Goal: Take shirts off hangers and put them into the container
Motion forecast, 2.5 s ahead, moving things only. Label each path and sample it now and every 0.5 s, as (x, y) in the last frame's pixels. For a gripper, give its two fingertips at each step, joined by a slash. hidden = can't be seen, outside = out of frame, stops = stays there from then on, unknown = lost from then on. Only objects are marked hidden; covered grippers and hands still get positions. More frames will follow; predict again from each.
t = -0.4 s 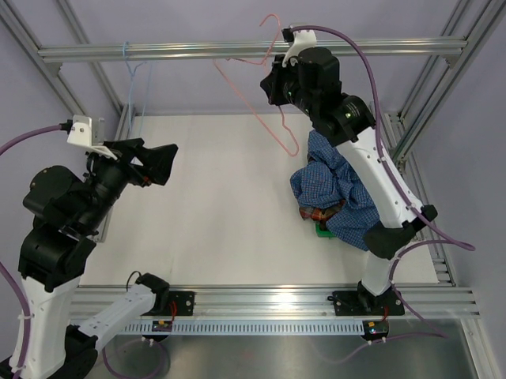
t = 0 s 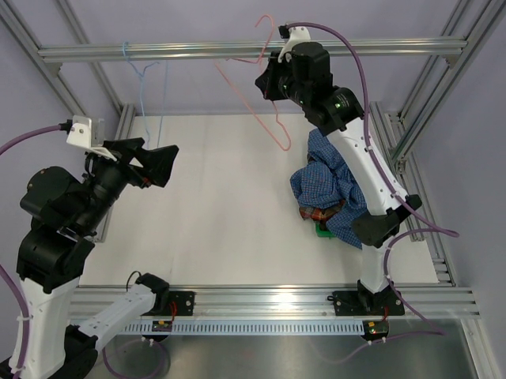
pink wire hanger: (259, 91) (257, 95) (253, 100) (253, 104) (248, 103) (255, 99)
blue wire hanger: (151, 103) (146, 101) (141, 101) (139, 101) (147, 102) (145, 101)
robot's left gripper: (144, 139)/(177, 145) (145, 139)/(177, 146) (147, 139)/(178, 146) (150, 141)/(182, 148) (157, 146)/(189, 152) (167, 155)/(198, 158)
robot's right gripper: (259, 82)/(259, 82) (257, 93)/(257, 93) (250, 98)/(250, 98) (241, 109)/(258, 108) (236, 121)/(267, 117) (297, 149)/(331, 148)

